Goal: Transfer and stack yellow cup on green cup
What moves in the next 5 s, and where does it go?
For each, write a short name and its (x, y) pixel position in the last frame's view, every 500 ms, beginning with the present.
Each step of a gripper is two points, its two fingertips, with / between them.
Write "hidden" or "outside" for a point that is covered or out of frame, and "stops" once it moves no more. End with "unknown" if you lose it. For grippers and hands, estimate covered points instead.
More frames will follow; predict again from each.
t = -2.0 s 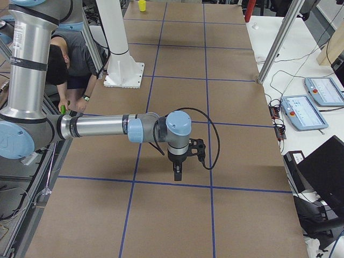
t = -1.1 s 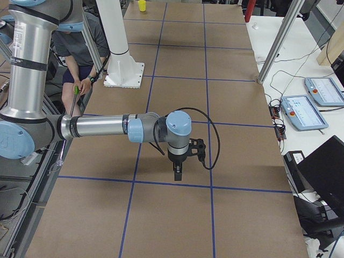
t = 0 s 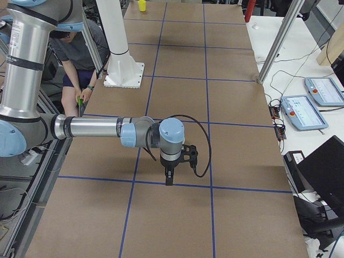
robot's right gripper: (169, 164)/(169, 183) (170, 164)/(171, 183) (166, 170)/(165, 189) (161, 173)/(160, 191) stops

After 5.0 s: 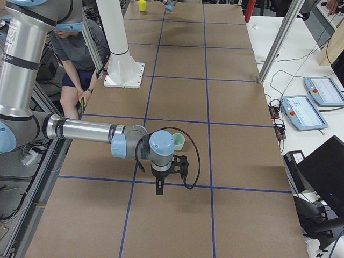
robot's left gripper: outside (151, 3)/(154, 2) (150, 5)/(152, 3) (148, 6)/(149, 4) (147, 7)/(148, 5) (146, 7)/(147, 5) (146, 7)/(147, 5) (145, 6)/(146, 5) stops

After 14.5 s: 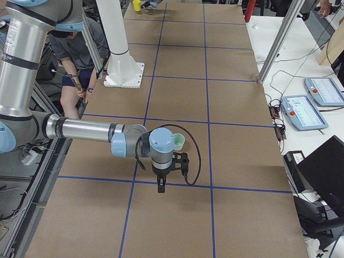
robot's left gripper: (140, 9)/(140, 8) (140, 8)/(140, 6) (140, 9)/(140, 7) (140, 9)/(139, 7) (138, 8)/(137, 6) (136, 7)/(135, 5) (136, 7)/(135, 5) (135, 7)/(135, 6) (135, 7)/(135, 6) (135, 7)/(135, 6) (134, 4)/(133, 3)

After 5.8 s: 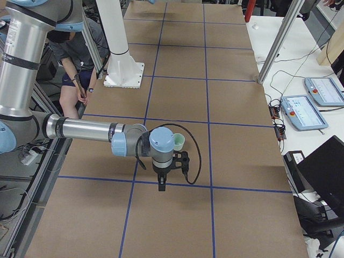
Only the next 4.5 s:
robot's right gripper: (162, 169)/(162, 187) (167, 166)/(168, 184) (168, 165)/(169, 183) (166, 167)/(167, 185) (166, 167)/(166, 186) (166, 168)/(166, 186) (166, 168)/(166, 186) (168, 166)/(169, 185) (173, 163)/(174, 181) (193, 148)/(198, 165)

